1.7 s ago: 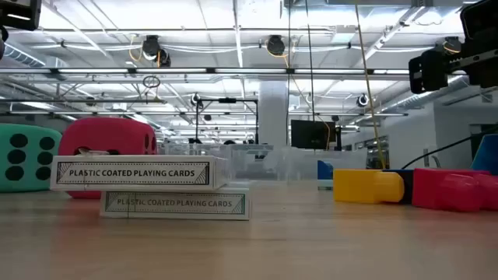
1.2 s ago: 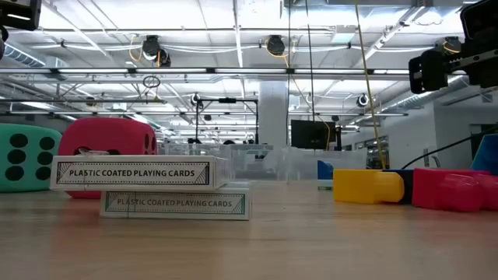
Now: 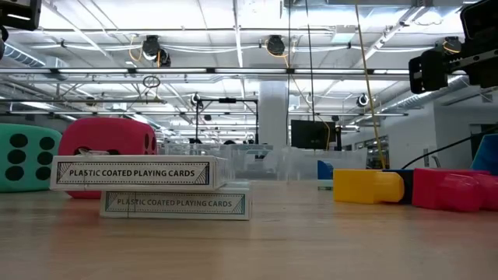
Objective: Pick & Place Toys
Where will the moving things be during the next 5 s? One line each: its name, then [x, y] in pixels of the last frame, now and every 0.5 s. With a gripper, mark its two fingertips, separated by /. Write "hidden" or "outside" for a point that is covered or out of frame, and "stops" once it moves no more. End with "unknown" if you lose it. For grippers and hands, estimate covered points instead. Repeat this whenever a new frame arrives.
robot's left gripper: outside outside outside outside outside outside outside outside outside outside [182, 65]/[110, 33]

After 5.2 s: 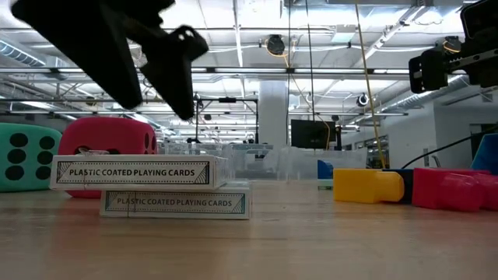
black-patterned playing card box: [139, 173] [139, 173] [139, 173] [142, 164] [138, 163] [223, 3] [232, 57] [202, 123] [216, 159] [203, 169] [201, 171]
blue-patterned playing card box: [176, 202] [176, 202] [176, 202] [184, 198] stops
robot's left gripper: [193, 116]/[139, 106] [193, 143]/[145, 111] [189, 157]/[137, 152] [188, 184]/[145, 208] [160, 176]/[134, 184] [230, 9]/outside [238, 65]/[241, 61] [207, 122]/[211, 119] [209, 141]/[218, 135] [211, 136]/[225, 127] [251, 90]/[253, 78]

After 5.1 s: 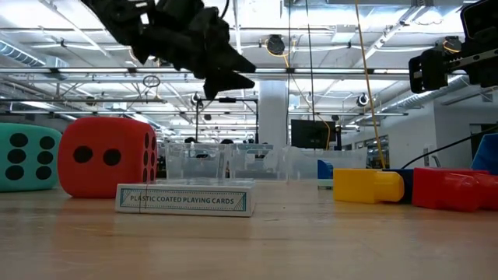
red-patterned playing card box: [212, 187] [212, 187] [212, 187] [212, 187] [218, 187] [205, 184] [205, 184] [207, 184] [209, 184] [220, 184] [224, 184]
red foam die: [107, 158] [107, 158] [122, 145] [101, 152] stops
robot's left gripper: [255, 83]/[255, 69] [210, 127]/[185, 95] [222, 175]/[217, 164] [222, 144]/[224, 132] [225, 187]/[219, 174] [223, 137]/[221, 148] [206, 148]/[222, 148] [201, 158]/[227, 156] [197, 177]/[226, 176] [203, 181]/[236, 176] [209, 183]/[243, 171]

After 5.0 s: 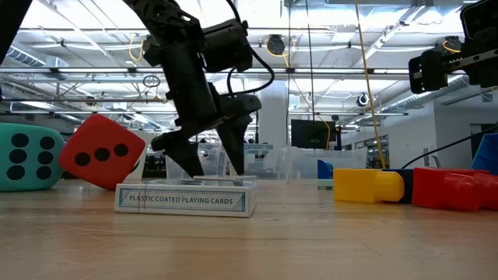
red-patterned playing card box: [224, 184] [233, 184] [247, 184] [221, 183] [196, 183] [196, 183] [196, 183] [196, 183] [196, 171] [195, 150] [193, 144]
robot's left gripper: [209, 183]/[243, 171] [204, 181]/[245, 169] [225, 170]/[263, 157] [171, 179]/[205, 182] [180, 171]/[215, 170] [185, 173]/[214, 180] [189, 164]/[214, 167] [186, 182]/[210, 189] [190, 181]/[209, 185] [190, 125]/[211, 119] [195, 134]/[216, 129]

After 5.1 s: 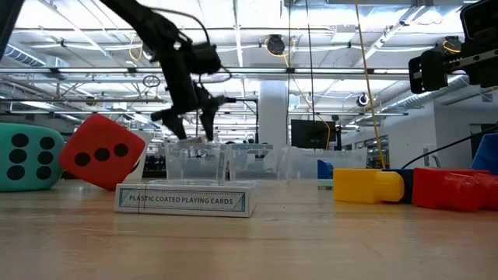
blue-patterned playing card box: [185, 198] [185, 198] [185, 198] [185, 198] [185, 198] [205, 194] [203, 194] [203, 194] [230, 120] [216, 70] [204, 142]
red-patterned playing card box: [193, 143] [202, 173] [202, 175] [202, 175] [202, 175] [202, 175] [202, 175] hidden [202, 175] stops
robot's left gripper: [191, 144]/[213, 140] [194, 152]/[215, 149] [218, 81]/[230, 67] [212, 20]/outside [198, 163]/[155, 145] [214, 167]/[178, 164] [229, 162]/[206, 167] [224, 200]/[200, 218] [240, 126]/[241, 122] [212, 76]/[232, 69] [202, 146]/[224, 140]

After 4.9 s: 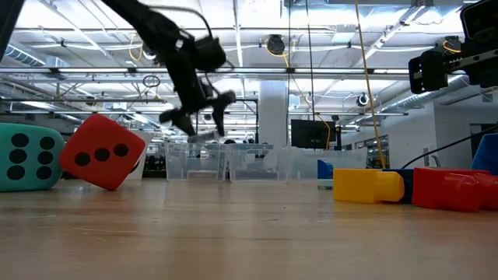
blue-patterned playing card box: [205, 137] [199, 165] stops
red foam die: [102, 152] [102, 152] [102, 152] [102, 152] [102, 152] [102, 152] [102, 152] [91, 152] [117, 159] [124, 160] [124, 160]
teal foam die: [19, 157] [19, 157] [19, 157] [19, 157] [19, 157] [19, 157] [19, 157] [19, 157] [19, 157] [19, 157] [29, 158]
robot's left gripper: [203, 140]/[224, 134] [198, 148]/[225, 143] [215, 93]/[236, 79] [197, 39]/[213, 24] [169, 57]/[179, 40] [156, 79]/[169, 57] [122, 133]/[137, 115] [153, 139]/[157, 104] [102, 90]/[82, 75] [26, 110]/outside [31, 136]/outside

